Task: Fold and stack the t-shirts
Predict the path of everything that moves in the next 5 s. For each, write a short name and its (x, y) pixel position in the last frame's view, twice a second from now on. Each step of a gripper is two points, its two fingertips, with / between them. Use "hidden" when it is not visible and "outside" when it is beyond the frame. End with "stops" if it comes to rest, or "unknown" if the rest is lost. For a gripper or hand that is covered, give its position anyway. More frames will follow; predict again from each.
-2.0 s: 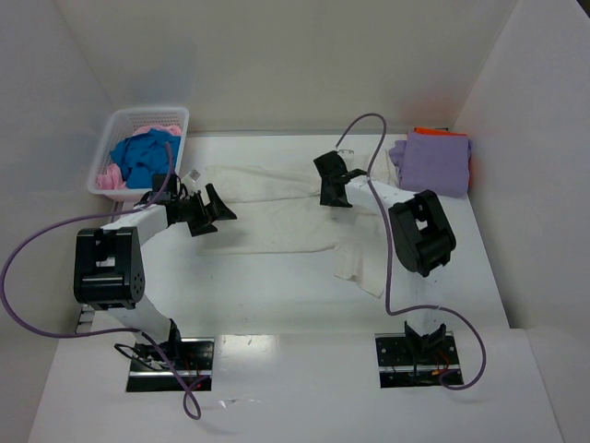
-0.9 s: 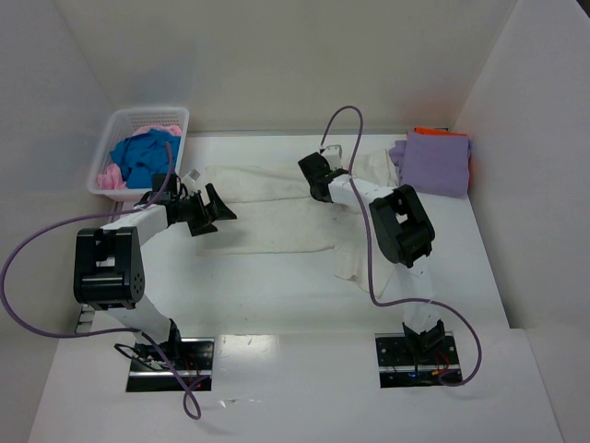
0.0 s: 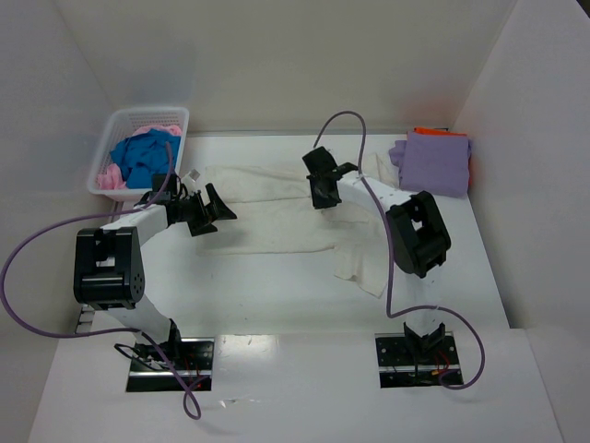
robot's left gripper: (217, 228)/(235, 216) (218, 228)/(236, 216) (218, 228)/(236, 216) (218, 228)/(236, 216) (218, 229)/(236, 217) (219, 230)/(237, 218) (220, 231)/(238, 219) (220, 231)/(238, 219) (219, 230)/(238, 219) (222, 210)/(243, 202) (245, 195)/(268, 192)
robot's right gripper: (320, 207)/(323, 207) (332, 208)/(355, 207) (373, 186)/(395, 193) (365, 180)/(381, 186) (374, 185)/(376, 185) (396, 184)/(397, 185) (376, 180)/(386, 185) (372, 180)/(381, 185) (376, 184)/(381, 187) (381, 187)/(381, 187) (392, 187)/(392, 187)

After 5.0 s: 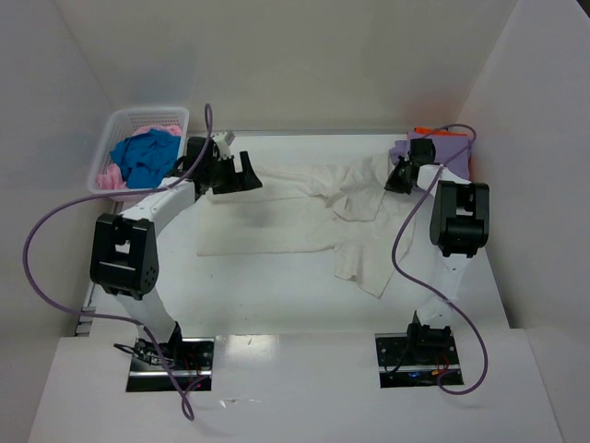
robot's left gripper: (238, 188)/(260, 185) (240, 193)/(265, 189) (282, 180)/(304, 182) (319, 196)/(338, 200) (324, 199)/(343, 202) (332, 201)/(345, 203) (331, 210)/(338, 210) (327, 199)/(341, 201) (329, 199)/(341, 202) (335, 203)/(339, 204) (335, 208)/(335, 208)
robot's right gripper: (387, 188)/(387, 188) (395, 186)/(395, 186) (388, 176)/(402, 184) (375, 179)/(387, 184) (361, 192)/(369, 195) (358, 194)/(366, 197) stops

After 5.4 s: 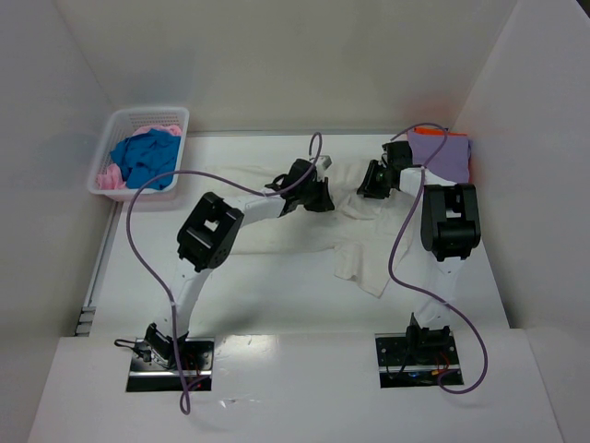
robot's left gripper: (334, 208)/(334, 208) (329, 200)/(329, 200) (327, 216)/(327, 216) (309, 197)/(327, 193) (252, 184)/(274, 181) (230, 194)/(254, 189) (219, 202)/(244, 196) (209, 214)/(235, 203) (194, 221)/(220, 207) (196, 226)/(220, 212) (195, 227)/(220, 212)
robot's right gripper: (358, 192)/(364, 195) (358, 192)/(364, 195) (358, 192)/(363, 194) (361, 188)/(373, 192) (376, 202)/(390, 208) (378, 205)/(387, 208) (376, 203)/(395, 211) (385, 224)/(408, 243) (370, 242)/(390, 263) (375, 255)/(394, 277) (376, 268)/(389, 281)

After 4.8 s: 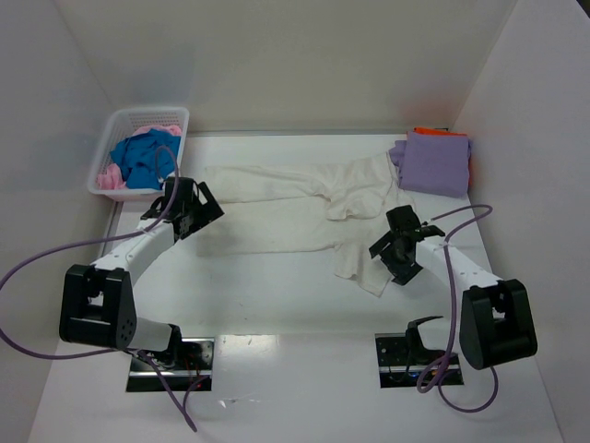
white t-shirt: (313, 213) (313, 213) (313, 213) (314, 212) (314, 212) (314, 212) (315, 211) (314, 205) (311, 193) (309, 191) (306, 189)
robot's left gripper: (196, 227)/(220, 212) (195, 227)/(219, 212) (192, 231)/(216, 215) (189, 252)/(213, 235) (191, 254)/(209, 240) (198, 247)/(201, 245) (199, 245)/(199, 245) (197, 204)/(197, 204) (196, 185)/(196, 185) (197, 191)/(197, 191) (198, 184)/(198, 184)
robot's right gripper: (375, 258)/(393, 279) (376, 268)/(387, 280) (381, 272)/(381, 272) (393, 261)/(393, 261) (396, 258)/(396, 258) (396, 257)/(396, 257) (396, 256)/(396, 256) (397, 214)/(397, 214) (398, 180)/(398, 180) (390, 178)/(390, 178) (385, 168)/(385, 168)

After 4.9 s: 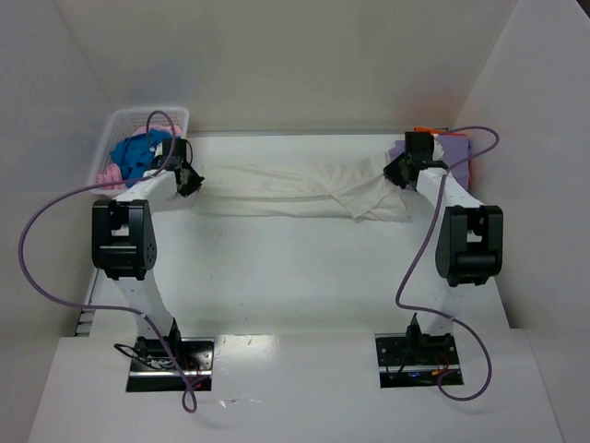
robot's left gripper: (197, 187)/(197, 187) (199, 183)/(199, 183) (197, 173)/(215, 161) (226, 159)/(247, 153) (240, 186)/(262, 184) (240, 194)/(261, 191) stops
robot's right gripper: (387, 174)/(387, 174) (383, 169)/(383, 169) (375, 158)/(391, 172) (372, 167)/(389, 180) (358, 191)/(372, 201) (357, 197)/(365, 202) (358, 186)/(363, 190) (359, 189)/(370, 199) (359, 201)/(368, 209) (363, 197)/(363, 197) (360, 164)/(360, 164)

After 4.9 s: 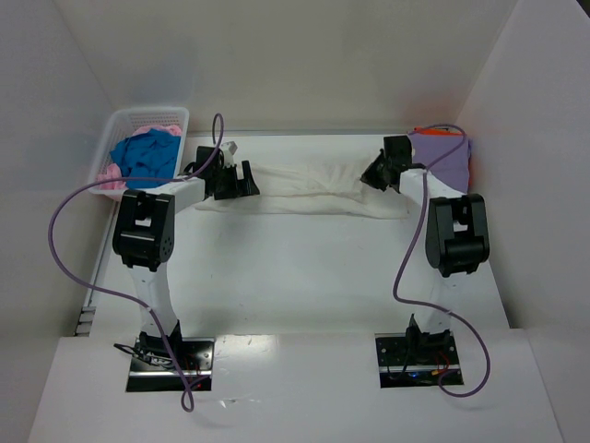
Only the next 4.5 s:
robot's left gripper: (236, 195)/(258, 192) (236, 195)/(258, 192) (236, 194)/(258, 191) (235, 188)/(258, 185) (234, 177)/(257, 175) (234, 183)/(257, 180) stops
robot's right gripper: (362, 179)/(362, 179) (357, 156)/(357, 156) (344, 153)/(357, 162) (353, 152)/(374, 162) (354, 176)/(372, 183) (361, 172)/(362, 173) (356, 156)/(360, 157) (354, 159)/(372, 164) (348, 172)/(362, 175) (350, 163)/(350, 163)

